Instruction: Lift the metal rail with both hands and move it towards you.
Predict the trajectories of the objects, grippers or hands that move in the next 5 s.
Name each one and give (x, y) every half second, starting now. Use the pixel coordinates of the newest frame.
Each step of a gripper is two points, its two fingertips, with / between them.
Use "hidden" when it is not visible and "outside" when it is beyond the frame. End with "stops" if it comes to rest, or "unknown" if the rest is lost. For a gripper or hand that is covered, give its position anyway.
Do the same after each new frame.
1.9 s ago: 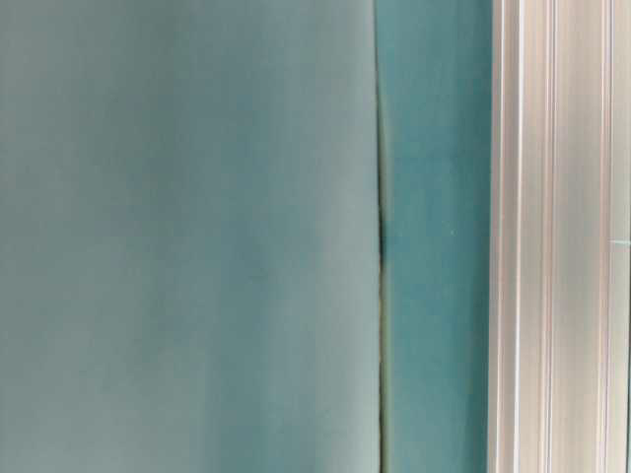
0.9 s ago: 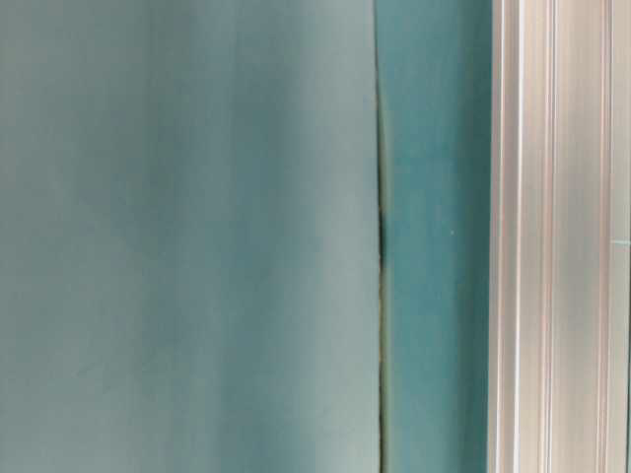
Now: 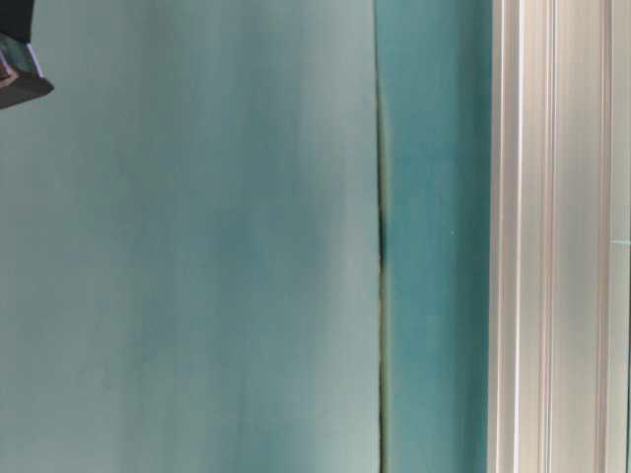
silver metal rail: (560, 241) (560, 241) (560, 241) (560, 241) (560, 241) (560, 241) (560, 241) (560, 241) (497, 242) (228, 244) hidden

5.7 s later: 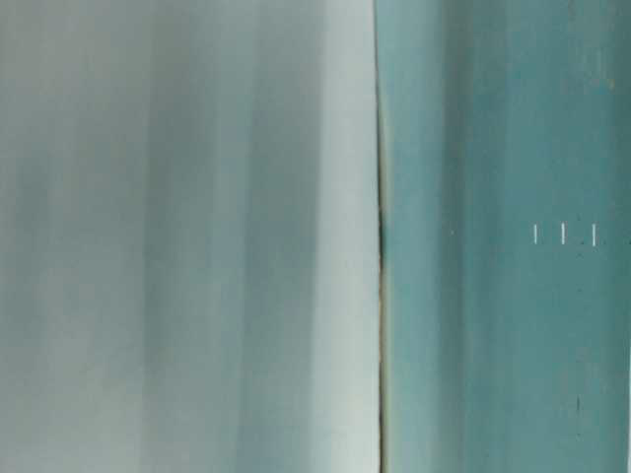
silver metal rail: hidden hidden hidden (108, 230) (302, 225) (458, 233) (520, 240) (546, 242) (553, 242) (558, 241) (560, 240)

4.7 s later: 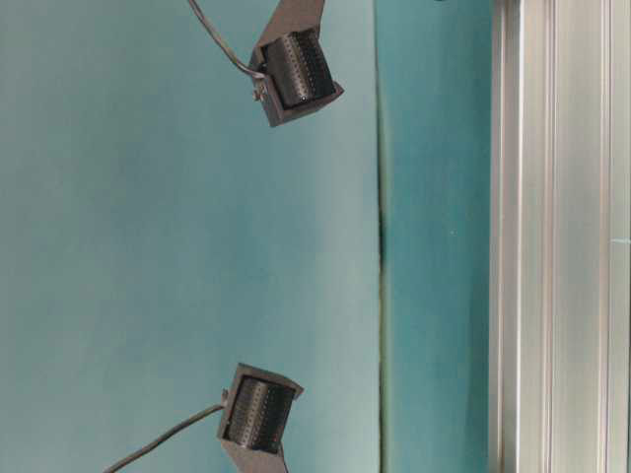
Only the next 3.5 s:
right gripper: outside outside outside outside outside outside (519, 8)/(491, 25) (337, 31)/(319, 53)

